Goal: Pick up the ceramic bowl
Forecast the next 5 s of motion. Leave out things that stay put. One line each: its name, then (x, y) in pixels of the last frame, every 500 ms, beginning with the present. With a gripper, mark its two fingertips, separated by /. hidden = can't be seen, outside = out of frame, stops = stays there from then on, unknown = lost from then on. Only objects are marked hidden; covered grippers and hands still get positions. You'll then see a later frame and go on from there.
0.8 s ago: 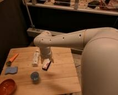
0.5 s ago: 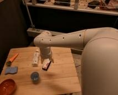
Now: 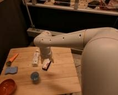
robot's right gripper: (42, 63)/(53, 61) (42, 63)/(53, 61) (42, 63)/(53, 61) (39, 62)/(51, 61) (29, 65)/(41, 61) (17, 71)/(29, 64) (8, 77)/(20, 67) (5, 81)/(16, 70) (7, 86)/(16, 74) (8, 89)/(16, 77) (10, 85)/(14, 80)

